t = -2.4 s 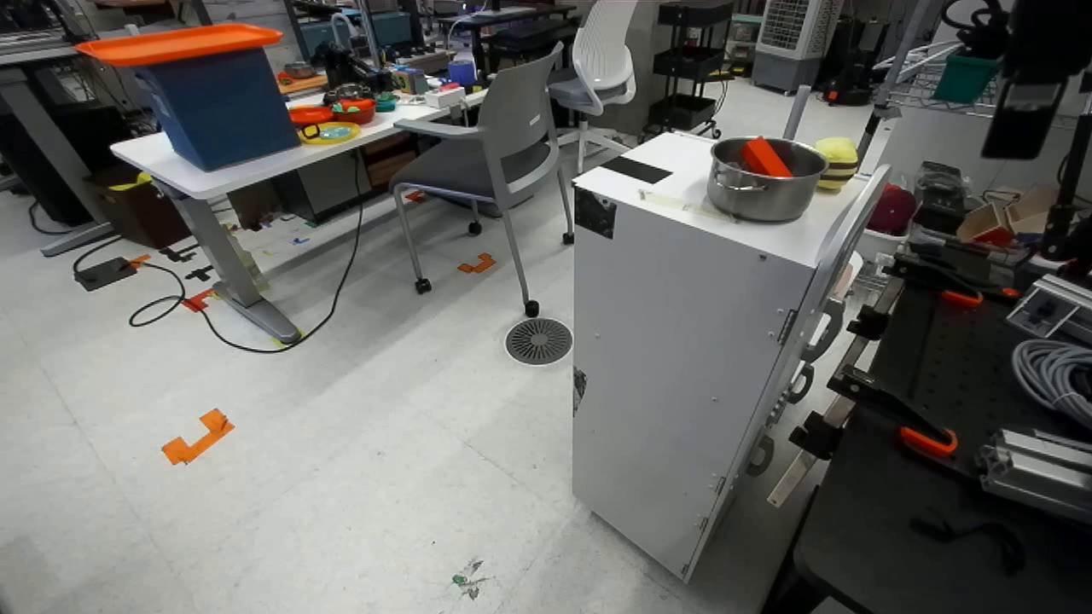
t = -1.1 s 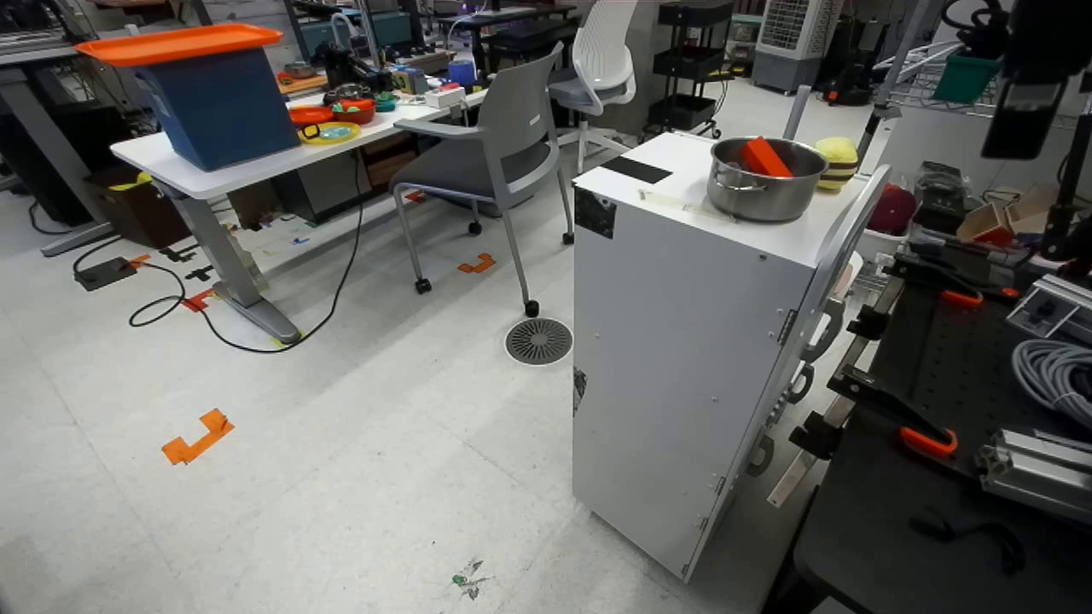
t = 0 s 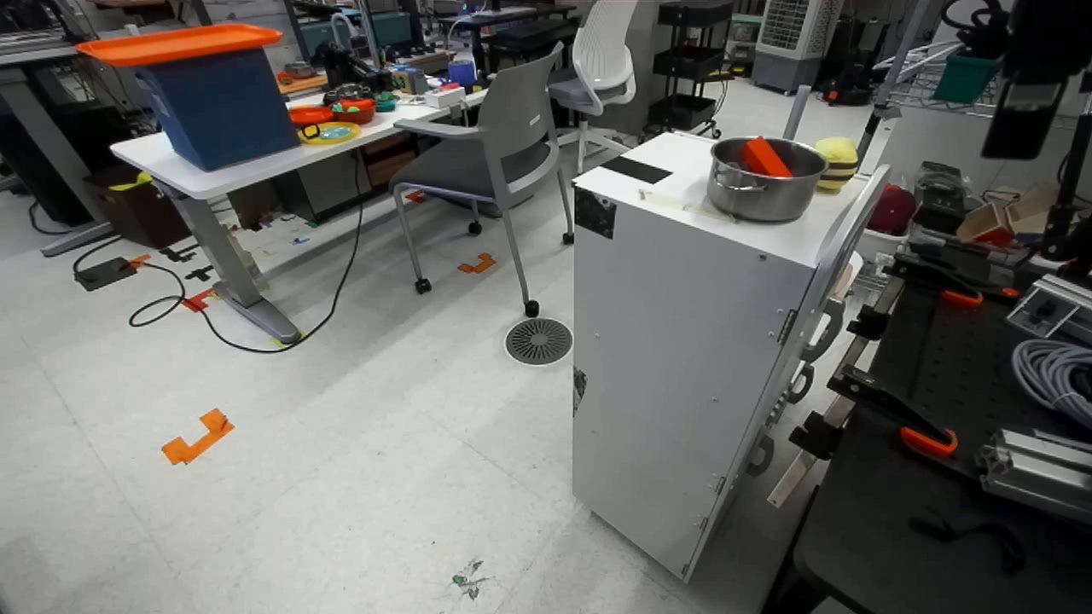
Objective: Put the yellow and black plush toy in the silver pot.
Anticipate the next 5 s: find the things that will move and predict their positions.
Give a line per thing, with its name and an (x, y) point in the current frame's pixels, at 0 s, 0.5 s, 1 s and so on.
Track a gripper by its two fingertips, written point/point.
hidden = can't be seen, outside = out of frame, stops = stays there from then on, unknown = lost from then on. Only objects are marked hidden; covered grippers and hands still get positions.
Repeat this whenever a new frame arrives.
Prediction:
gripper: (1024, 109)/(1008, 155) (1021, 105)/(1000, 147) (990, 41)/(932, 61) (961, 10)/(879, 22) (960, 37)/(871, 45) (944, 49)/(853, 47) (918, 70)/(830, 62) (911, 109)/(825, 100) (893, 145)/(810, 136) stops

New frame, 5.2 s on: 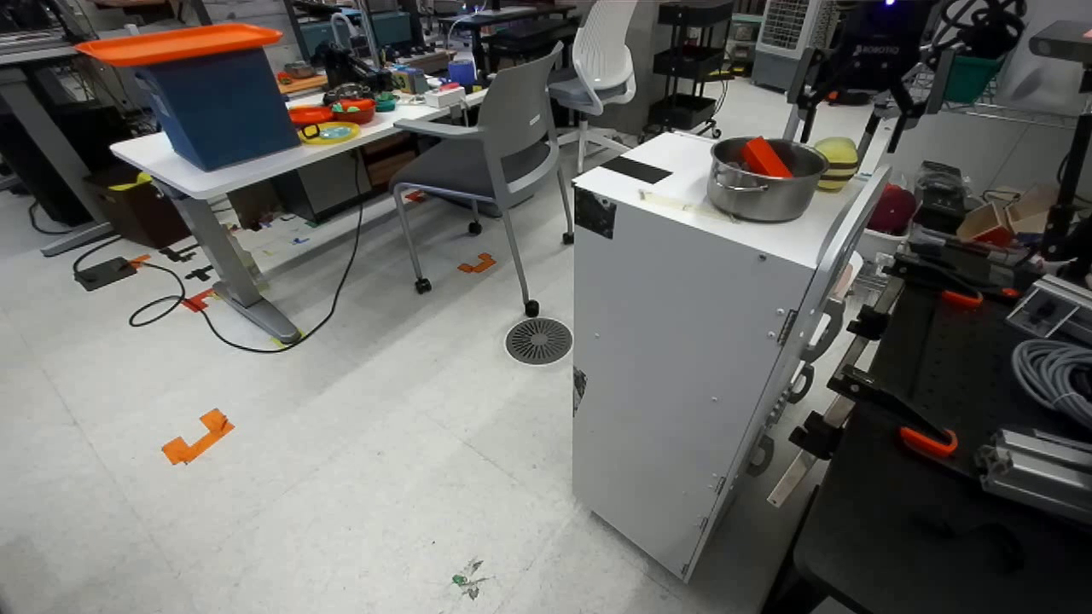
yellow and black plush toy: (833, 164) (834, 164) (838, 164) (841, 153) (846, 133) (857, 94) (868, 87) (880, 80) (856, 64) (840, 72) (817, 72)
gripper: (887, 152)/(807, 144) (883, 162)/(804, 155) (865, 168)/(814, 163) (845, 164)/(832, 162) (845, 138)/(834, 137) (862, 96)/(849, 97) (889, 97)/(878, 98) (889, 90)/(882, 92) (855, 66)/(848, 68) (843, 80)/(836, 81) (818, 77)/(809, 79)

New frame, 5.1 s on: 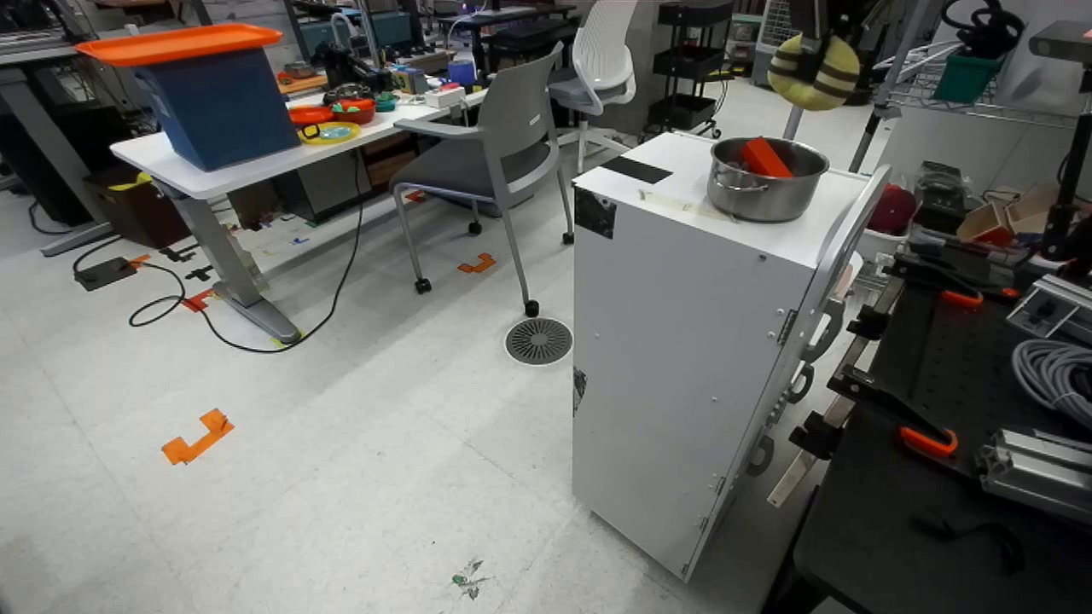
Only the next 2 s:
yellow and black plush toy: (814, 72) (791, 110) (770, 155) stops
gripper: (817, 78)/(805, 80) (827, 73)/(780, 82) (833, 57)/(771, 69) (863, 48)/(799, 54) (951, 36)/(879, 46)

